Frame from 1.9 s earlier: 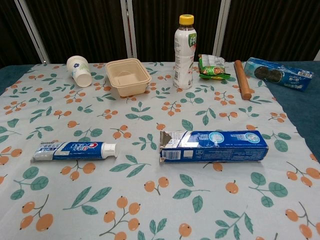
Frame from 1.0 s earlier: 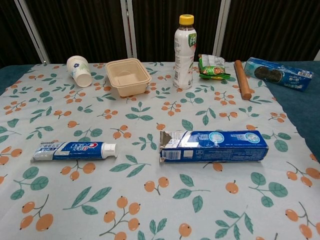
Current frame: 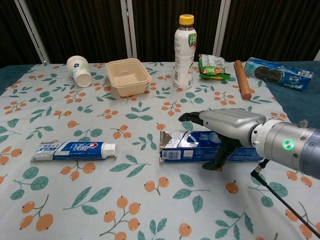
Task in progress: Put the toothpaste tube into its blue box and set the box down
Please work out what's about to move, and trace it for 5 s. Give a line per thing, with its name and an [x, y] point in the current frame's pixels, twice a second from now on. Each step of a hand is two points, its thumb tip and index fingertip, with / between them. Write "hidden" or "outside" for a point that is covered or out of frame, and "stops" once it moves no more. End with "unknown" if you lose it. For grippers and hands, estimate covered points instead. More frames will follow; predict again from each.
blue toothpaste box: [214, 146] [214, 149] [222, 129] [246, 113] [256, 105] [261, 101] [269, 92] [273, 76] [270, 73] [272, 73] [280, 70]
Crest toothpaste tube: [75, 151] [75, 151] [75, 151] [75, 151] [75, 151] [75, 147] [76, 123] [86, 63] [107, 41] [132, 35] [155, 40]
left robot hand: outside outside outside [14, 155]/[37, 121] [36, 159]/[56, 127] [58, 159]/[70, 135] [62, 133]/[68, 117] [68, 71]/[78, 53] [86, 46]/[98, 29] [109, 39]/[124, 22] [132, 44]/[147, 26]
right robot hand: [203, 166]/[179, 119] [198, 162]/[188, 131] [205, 143]/[195, 109] [225, 126]/[217, 91] [235, 118]/[227, 83] [240, 114]/[232, 79] [248, 103]/[241, 69] [254, 87]/[251, 51] [252, 86]/[251, 48] [254, 86]/[255, 47] [261, 83]/[262, 42]

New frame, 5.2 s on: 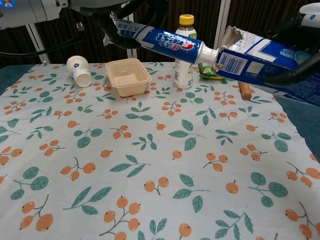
blue toothpaste box: [284, 68] [290, 61] [291, 61] [295, 67] [297, 53] [299, 42] [307, 31] [313, 30] [318, 15] hidden hidden
Crest toothpaste tube: [163, 42] [187, 39] [206, 35] [229, 28] [246, 22] hidden hidden hidden hidden hidden hidden
left robot hand: [139, 46]/[155, 28] [162, 42]/[178, 24] [180, 36]/[197, 19] [201, 25]/[221, 11] [221, 20]/[238, 3] [226, 1]/[245, 0] outside outside outside outside outside
right robot hand: [264, 80]/[266, 40] [272, 75]/[275, 32] [275, 75]/[278, 31] [280, 80]/[283, 35] [283, 60]/[296, 15] [285, 49]/[306, 2] [292, 18]/[319, 0] outside outside outside outside

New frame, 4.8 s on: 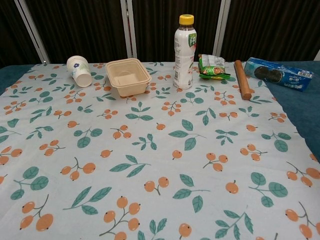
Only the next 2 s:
blue toothpaste box: hidden hidden [282, 147] [275, 163] [272, 167]
right robot hand: outside outside [262, 151]/[269, 116] [252, 174]/[246, 134] [280, 151]/[265, 111]

